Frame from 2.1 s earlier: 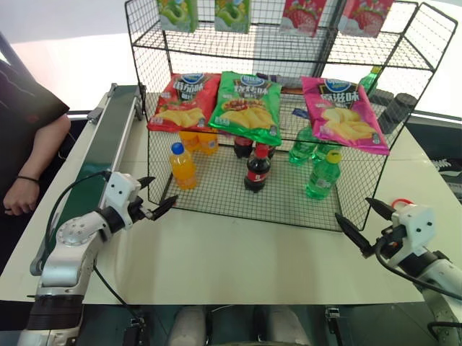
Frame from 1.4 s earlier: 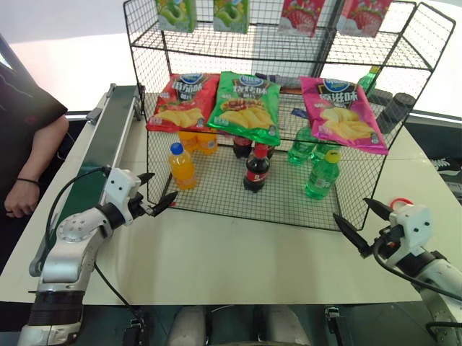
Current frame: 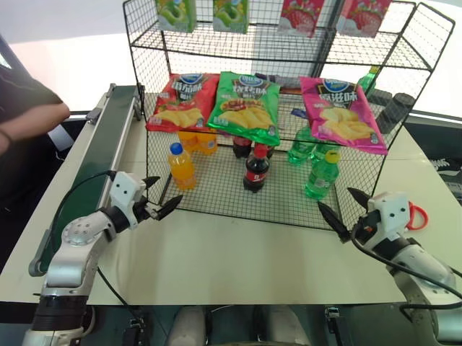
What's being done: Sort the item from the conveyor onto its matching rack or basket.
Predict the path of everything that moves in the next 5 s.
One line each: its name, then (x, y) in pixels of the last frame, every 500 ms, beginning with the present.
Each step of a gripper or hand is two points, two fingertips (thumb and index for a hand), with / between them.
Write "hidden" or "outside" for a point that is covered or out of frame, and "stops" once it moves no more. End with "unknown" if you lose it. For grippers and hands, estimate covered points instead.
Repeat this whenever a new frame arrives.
green soda bottle with yellow cap: (323, 177) (323, 177) (323, 177) (317, 180) (243, 165) (152, 111) (96, 60) (109, 78) (102, 90) (97, 101) (90, 116)
left gripper: (161, 177)/(183, 195) (162, 178)/(183, 196) (161, 180)/(183, 199) (161, 182)/(183, 200) (160, 182)/(182, 200) (148, 175)/(173, 191) (122, 167)/(152, 177) (74, 174)/(113, 173) (64, 180)/(103, 177) (61, 181)/(99, 177) (54, 179)/(93, 173)
right gripper: (318, 201)/(346, 187) (314, 205)/(343, 192) (318, 218)/(346, 205) (318, 218)/(346, 205) (318, 217)/(346, 203) (315, 214)/(342, 200) (308, 211)/(335, 197) (294, 209)/(319, 193) (272, 211)/(296, 192) (234, 220)/(253, 190) (231, 221)/(250, 191)
human hand: outside (242, 157)/(255, 146) (338, 148)/(358, 154) (331, 162)/(347, 164) (225, 144)/(242, 142) (122, 90)/(138, 84) (77, 43)/(91, 37) (86, 55)/(110, 40) outside outside outside

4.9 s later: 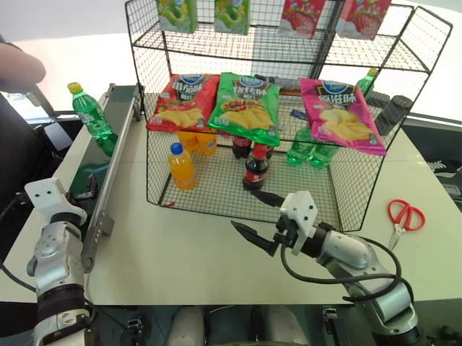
green soda bottle with yellow cap: (92, 112) (83, 128) (74, 146) (61, 167) (59, 175) (113, 130) (207, 179) (241, 197) (244, 198) (277, 185) (327, 184)
left gripper: (55, 180)/(93, 174) (53, 176)/(91, 171) (52, 177)/(90, 170) (53, 173)/(87, 167) (52, 176)/(81, 171) (105, 133)/(141, 141) (205, 178)/(224, 199) (241, 192)/(251, 224) (244, 192)/(253, 225) (239, 192)/(247, 226) (225, 185)/(240, 212)
right gripper: (231, 221)/(250, 191) (230, 221)/(250, 192) (230, 221)/(250, 192) (230, 221)/(250, 192) (230, 222)/(250, 192) (239, 218)/(258, 188) (235, 206)/(258, 178) (227, 209)/(249, 182) (230, 210)/(250, 187) (261, 191)/(284, 174) (313, 181)/(339, 179)

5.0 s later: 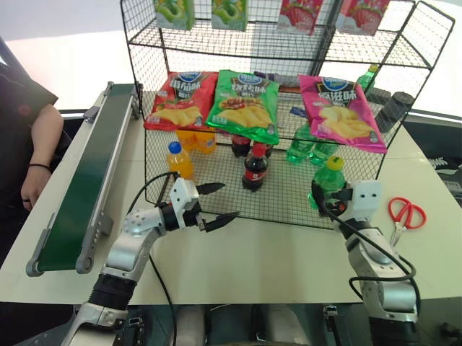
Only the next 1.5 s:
right gripper: (313, 181)/(339, 179) (313, 173)/(339, 172) (310, 168)/(341, 171) (314, 187)/(348, 182)

